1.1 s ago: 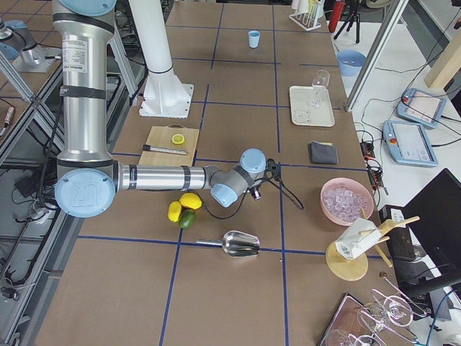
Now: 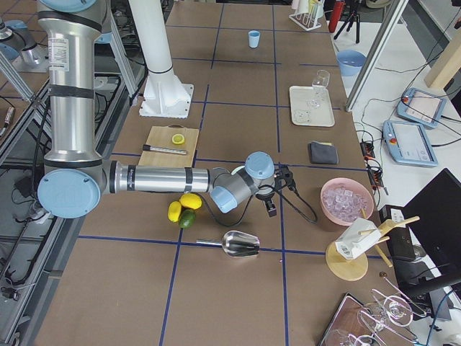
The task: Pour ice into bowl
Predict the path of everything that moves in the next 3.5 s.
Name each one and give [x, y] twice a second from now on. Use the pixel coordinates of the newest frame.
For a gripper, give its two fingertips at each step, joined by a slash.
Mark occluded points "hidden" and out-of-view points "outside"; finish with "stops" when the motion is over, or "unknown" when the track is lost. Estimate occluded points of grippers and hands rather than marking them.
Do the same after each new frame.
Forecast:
robot's right gripper: [262, 190]/[270, 210] [267, 209]/[275, 231] [265, 211]/[272, 235] [260, 216]/[264, 241] [244, 225]/[245, 250] [233, 229]/[233, 255] [228, 232]/[227, 258] [228, 232]/[227, 258]

